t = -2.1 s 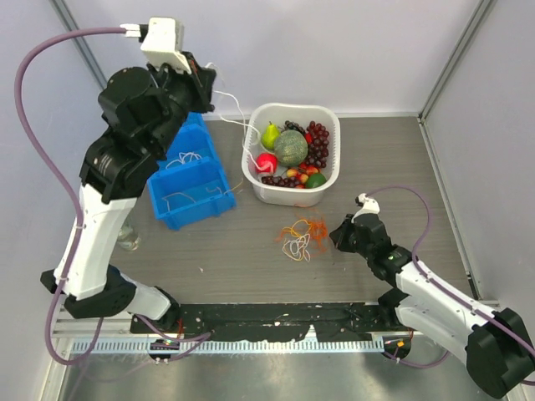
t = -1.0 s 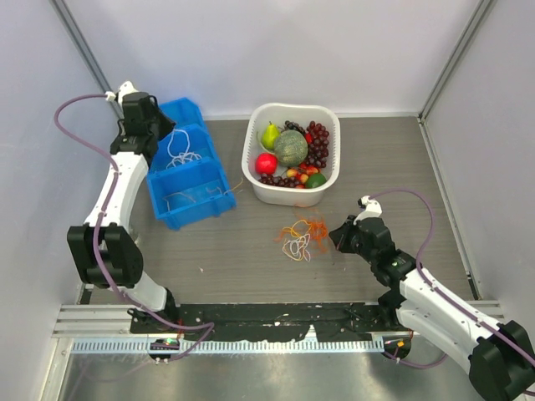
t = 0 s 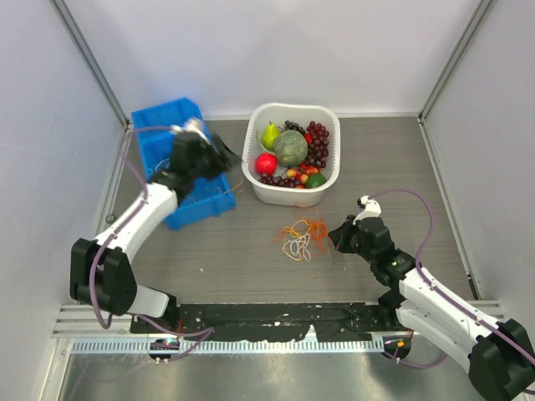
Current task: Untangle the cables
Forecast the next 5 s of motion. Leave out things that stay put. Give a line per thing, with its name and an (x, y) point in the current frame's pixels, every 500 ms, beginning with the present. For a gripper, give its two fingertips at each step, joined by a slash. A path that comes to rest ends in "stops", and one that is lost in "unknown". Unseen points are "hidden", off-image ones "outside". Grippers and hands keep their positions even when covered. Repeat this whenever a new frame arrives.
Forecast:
orange cable: (308, 230) (308, 230) (308, 230) (300, 226) (266, 204) (209, 175) (224, 142) (212, 125) (166, 91) (141, 94) (137, 72)
orange cable: (318, 232) (318, 232) (318, 232) (310, 232) (312, 237) (323, 248) (325, 238) (330, 245) (332, 249) stops
yellow cable: (296, 235) (296, 235) (296, 235) (288, 235) (283, 231) (288, 231) (285, 221) (292, 221) (293, 224) stops
robot's left gripper: (228, 168)/(240, 160) (267, 236)/(283, 241) (280, 240)/(280, 240) (291, 225)/(292, 225) (277, 157)/(277, 157) (196, 67)/(196, 67) (229, 66)/(229, 66) (187, 23)/(187, 23) outside outside (112, 4)/(112, 4)
robot's right gripper: (331, 234)/(331, 234) (321, 236)/(328, 236) (313, 241)/(326, 240) (289, 233)/(301, 230) (304, 231)/(308, 231) (312, 235)/(316, 235) (300, 224)/(315, 222) (312, 237)/(327, 234) (311, 241)/(327, 238) stops

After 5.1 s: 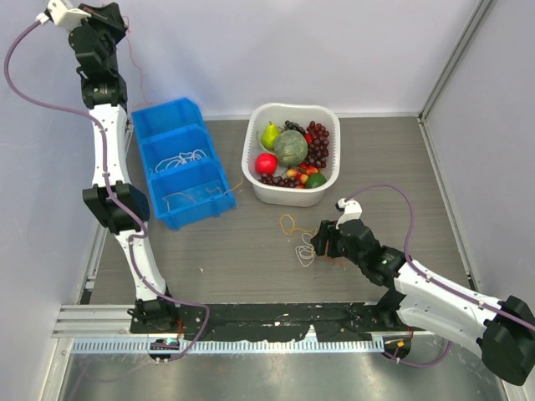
orange cable: (137, 70) (125, 60) (126, 62) (141, 54) (164, 42) (168, 50) (203, 103) (161, 94) (160, 87) (150, 80) (160, 85)
yellow cable: (294, 227) (294, 227) (294, 227) (294, 228) (294, 228) (294, 229) (294, 229) (293, 232) (291, 238) stops
robot's left gripper: (113, 4)/(113, 3) outside outside outside outside outside outside outside outside outside outside
robot's right gripper: (312, 240)/(329, 238) (313, 240)/(329, 238) (313, 240)/(329, 238) (313, 240)/(329, 238) (313, 240)/(329, 238) (312, 240)/(329, 238) (312, 240)/(329, 238) (312, 241)/(328, 239) (312, 243)/(328, 241) (308, 232)/(331, 230) (267, 180)/(289, 170)

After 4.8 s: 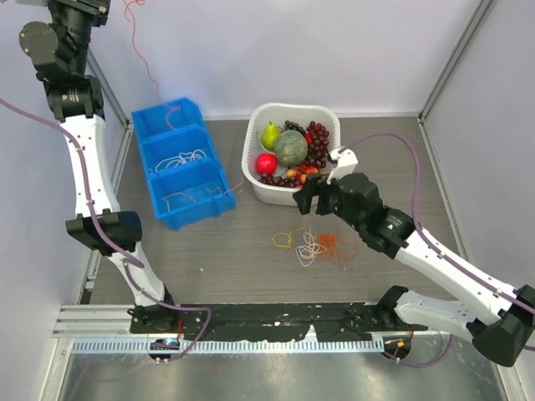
orange cable: (150, 69) (183, 121) (189, 142) (207, 163) (259, 204) (247, 211) (251, 212) (238, 184) (211, 135) (191, 107) (176, 102)
robot's left gripper: outside (152, 19)/(152, 19) (161, 57)/(161, 57) (192, 108)/(192, 108) (240, 182)/(240, 182) (244, 182)/(245, 183) (250, 185)/(252, 188) (248, 174)/(248, 174) (203, 96)/(203, 96) (169, 47)/(169, 47) (160, 63)/(160, 63)
robot's right gripper: (294, 195)/(318, 189) (215, 141)/(233, 128) (178, 166)/(188, 150) (204, 172)/(204, 171) (246, 172)/(246, 172) (246, 177)/(247, 177) (245, 176)/(245, 176) (254, 182)/(266, 179) (301, 222)/(320, 217) (312, 233)/(332, 230) (315, 231)/(336, 227)

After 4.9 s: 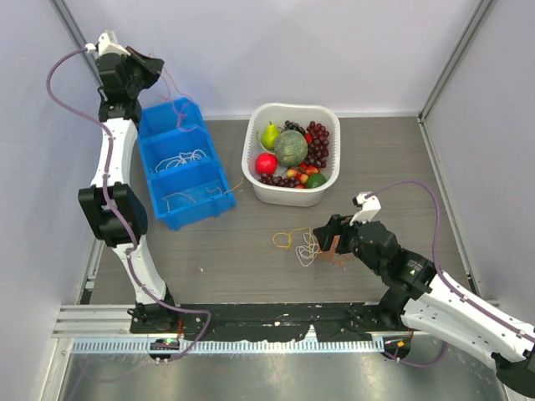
orange cable: (176, 100) (168, 116) (162, 119) (157, 103) (158, 109) (167, 123) (170, 126) stops
robot's left gripper: (160, 61)/(160, 61) (153, 82)/(153, 82) (151, 84)/(151, 84) (140, 56)/(140, 56) (145, 79)/(145, 79) (148, 116)/(158, 102) (167, 146)/(177, 130) (263, 220)/(280, 221) (271, 245)/(290, 251) (282, 248)/(282, 248) (272, 234)/(297, 241)
robot's right gripper: (315, 231)/(336, 228) (314, 230)/(336, 227) (314, 230)/(336, 227) (314, 230)/(335, 227) (314, 228)/(335, 226) (314, 229)/(335, 227) (314, 231)/(335, 230) (305, 246)/(323, 245) (305, 247)/(319, 247) (303, 250)/(318, 250) (302, 251)/(317, 250)

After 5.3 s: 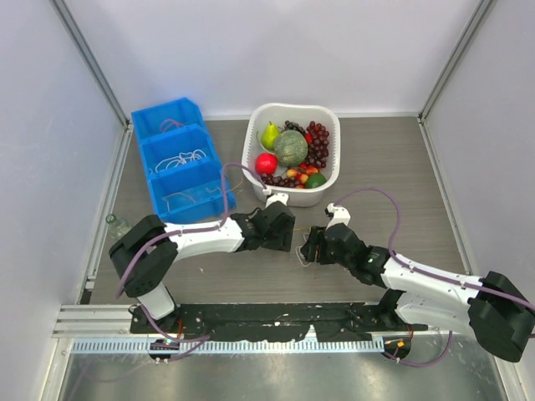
yellow cable: (291, 238) (291, 238) (291, 238) (292, 238) (298, 235) (299, 219) (301, 217) (291, 212) (262, 195) (199, 181) (203, 196)
robot's left gripper: (272, 240)/(289, 244) (284, 235)/(284, 235) (269, 208)/(288, 216) (271, 224)/(292, 232) (278, 229)/(298, 239) (290, 227)/(305, 239) (297, 229)/(299, 230) (287, 223)/(290, 225) (225, 207)/(247, 215) (183, 209)/(206, 215) (202, 214)/(226, 221)
robot's right gripper: (302, 250)/(318, 249) (303, 251)/(319, 251) (307, 246)/(316, 245) (305, 251)/(312, 250) (305, 252)/(306, 252) (297, 225)/(297, 225) (294, 223)/(294, 224) (293, 225)/(293, 225) (266, 193)/(267, 193) (195, 172)/(201, 171) (228, 208)/(238, 205)

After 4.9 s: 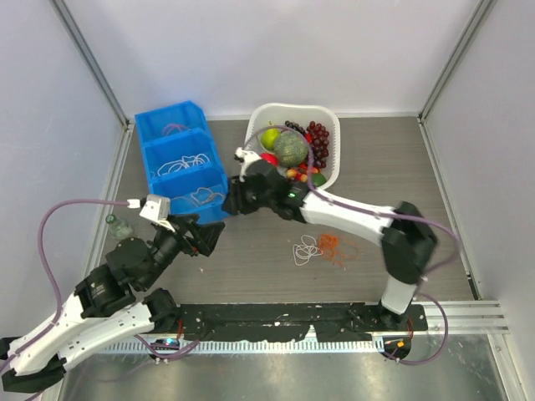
white cable: (306, 251) (306, 251) (308, 251) (309, 251) (303, 229) (290, 223) (289, 238) (290, 239) (289, 240) (292, 238) (301, 237)
robot's left gripper: (201, 214)/(225, 221) (254, 226)/(276, 235) (288, 243)/(306, 254) (300, 247)/(305, 250) (294, 226)/(294, 226) (276, 226)/(276, 226) (279, 235)/(279, 235) (280, 237)/(280, 237) (280, 237)/(280, 238) (280, 236)/(280, 236) (264, 233)/(278, 247)
robot's right gripper: (223, 207)/(233, 204) (300, 234)/(314, 232) (321, 247)/(336, 249) (327, 248)/(340, 252) (329, 240)/(334, 243) (323, 230)/(338, 234) (298, 227)/(306, 230) (297, 237)/(304, 241) (298, 236)/(303, 239) (297, 241)/(297, 241) (306, 230)/(306, 230)

